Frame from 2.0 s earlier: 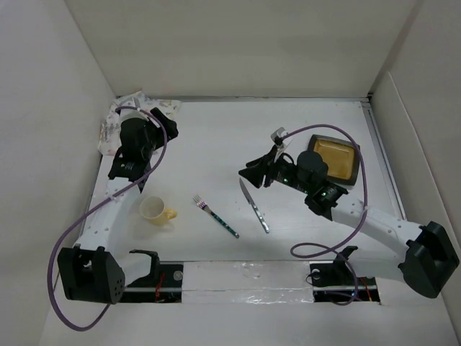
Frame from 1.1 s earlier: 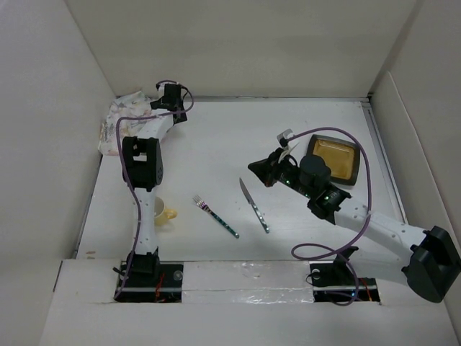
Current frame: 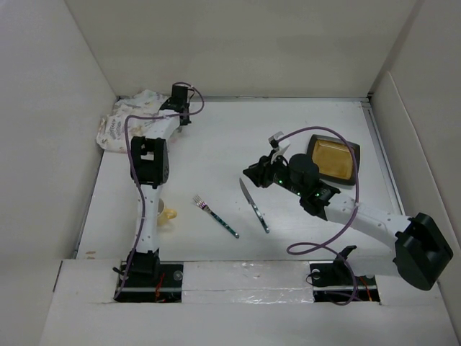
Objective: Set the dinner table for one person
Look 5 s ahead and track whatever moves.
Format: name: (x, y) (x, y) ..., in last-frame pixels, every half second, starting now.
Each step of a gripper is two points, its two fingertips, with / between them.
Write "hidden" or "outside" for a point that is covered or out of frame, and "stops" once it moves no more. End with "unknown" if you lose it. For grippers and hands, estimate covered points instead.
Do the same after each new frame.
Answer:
animal-print cloth placemat: (138, 123) (210, 135) (210, 135) (210, 135) (210, 135) (210, 135) (211, 135) (212, 136) (212, 136) (218, 137) (228, 146)
robot's left gripper: (182, 122)/(184, 122) (243, 136)/(251, 140) (221, 117)/(232, 119) (228, 123)/(236, 125) (229, 126)/(233, 127) (229, 126)/(230, 126) (221, 107)/(222, 107) (206, 133)/(208, 133) (196, 138)/(199, 137) (190, 137)/(192, 136) (183, 140)/(185, 139)
robot's right gripper: (243, 170)/(248, 167) (273, 152)/(273, 152) (280, 158)/(280, 158) (273, 161)/(275, 161) (271, 161)/(272, 161) (269, 159)/(271, 159) (265, 136)/(276, 138) (266, 133)/(276, 135) (268, 132)/(269, 132) (274, 139)/(274, 139) (283, 160)/(291, 162)

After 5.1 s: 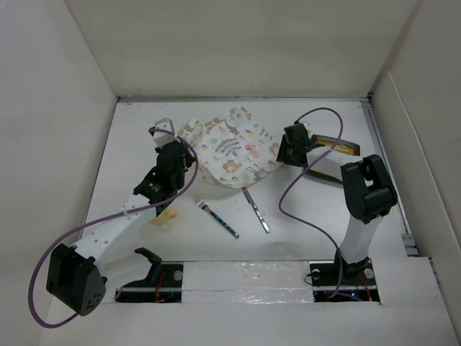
animal-print cloth placemat: (230, 149) (230, 149) (231, 148) (236, 143) (247, 134) (241, 122) (233, 108) (234, 148) (234, 152) (236, 154) (236, 156)
robot's left gripper: (183, 144)/(185, 144) (184, 145)/(186, 144) (185, 145)/(187, 145) (182, 130)/(184, 129) (150, 88)/(152, 87) (160, 96)/(162, 95) (151, 105)/(153, 104) (169, 167)/(170, 166) (165, 174)/(166, 173) (165, 175)/(167, 174) (165, 178)/(169, 175)
robot's right gripper: (281, 158)/(291, 161) (280, 157)/(289, 159) (281, 161)/(285, 162) (288, 144)/(288, 144) (338, 99)/(338, 99) (309, 87)/(309, 87) (302, 94)/(302, 94) (291, 165)/(291, 165) (295, 173)/(295, 173) (297, 180)/(297, 180) (294, 180)/(299, 181)

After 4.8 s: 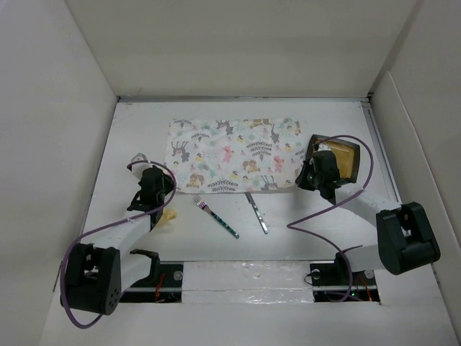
square brown plate with black rim: (333, 159) (333, 159) (333, 159) (333, 159) (333, 159) (335, 158) (349, 153) (323, 140) (250, 136) (229, 142) (232, 150)
robot's left gripper: (165, 178)/(168, 176) (170, 165)/(175, 162) (175, 141)/(187, 143) (168, 155)/(184, 161) (153, 158)/(171, 163) (145, 160)/(163, 164) (143, 160)/(160, 163) (150, 158)/(166, 159) (152, 157)/(167, 157) stops
robot's right gripper: (296, 181)/(297, 181) (297, 172)/(309, 174) (354, 147)/(368, 161) (352, 156)/(361, 167) (352, 160)/(359, 170) (349, 165)/(353, 171) (361, 167)/(361, 168) (352, 140)/(352, 140) (272, 132)/(272, 132) (250, 140)/(250, 140) (253, 152)/(253, 152)

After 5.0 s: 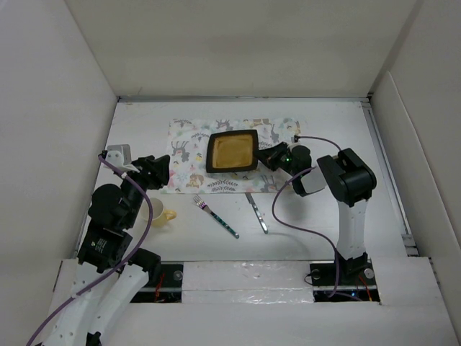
yellow mug: (156, 211) (156, 211) (156, 211) (156, 211) (156, 211) (156, 211) (156, 212) (160, 209) (249, 111) (294, 119) (294, 120)
robot's left gripper: (154, 155)/(168, 155) (154, 155)/(168, 155) (153, 155)/(167, 155) (154, 155)/(159, 155) (133, 160)/(147, 156) (125, 163)/(142, 157) (125, 163)/(142, 157) (125, 163)/(142, 157) stops
robot's right gripper: (253, 152)/(253, 152) (257, 152)/(257, 155) (257, 150)/(261, 156) (268, 145)/(269, 145) (194, 201)/(202, 187) (170, 221)/(176, 204) (163, 226)/(167, 216) (169, 215)/(171, 212) (260, 119)/(263, 119) (294, 125)/(296, 126) (295, 126)/(297, 127)

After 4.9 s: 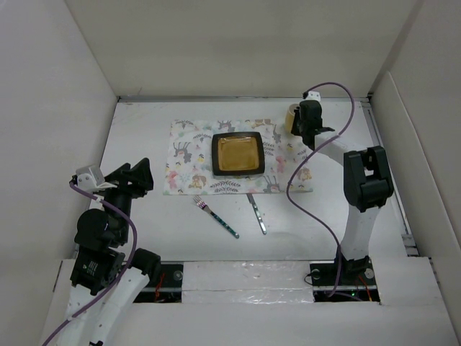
knife with green handle: (254, 205) (254, 205) (254, 205) (254, 205) (254, 205) (248, 202) (267, 161) (281, 152) stops
robot's right gripper: (295, 126)/(297, 126) (290, 125)/(303, 126) (264, 161)/(264, 161) (254, 214)/(266, 209) (256, 215)/(261, 213) (255, 239)/(255, 239) (265, 174)/(266, 174) (282, 160)/(282, 160) (281, 159)/(282, 159) (281, 161)/(282, 161) (273, 156)/(273, 156)

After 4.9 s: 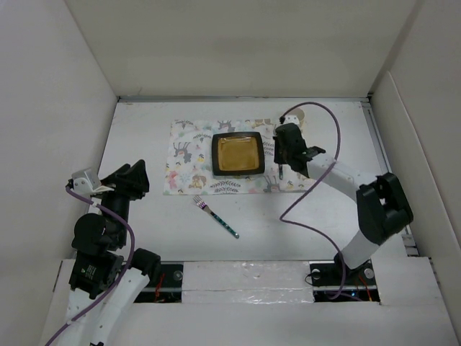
fork with green handle: (216, 217) (216, 217) (211, 220) (181, 179) (187, 164) (192, 160) (194, 158) stops
robot's left gripper: (129, 163)/(141, 159) (130, 162)/(138, 160) (127, 163)/(140, 159) (116, 167)/(128, 159) (121, 166)/(132, 158) (121, 166)/(133, 158) (121, 166)/(133, 158) (122, 166)/(133, 158) (120, 167)/(135, 157) (118, 169)/(139, 158) (115, 168)/(138, 157)
robot's right gripper: (276, 156)/(277, 156) (219, 223)/(227, 214) (219, 224)/(219, 224) (187, 186)/(188, 186) (190, 165)/(190, 165) (192, 165)/(193, 165) (198, 164)/(198, 164) (194, 162)/(196, 162) (188, 160)/(205, 161) (249, 143)/(272, 134) (354, 159)/(371, 168)

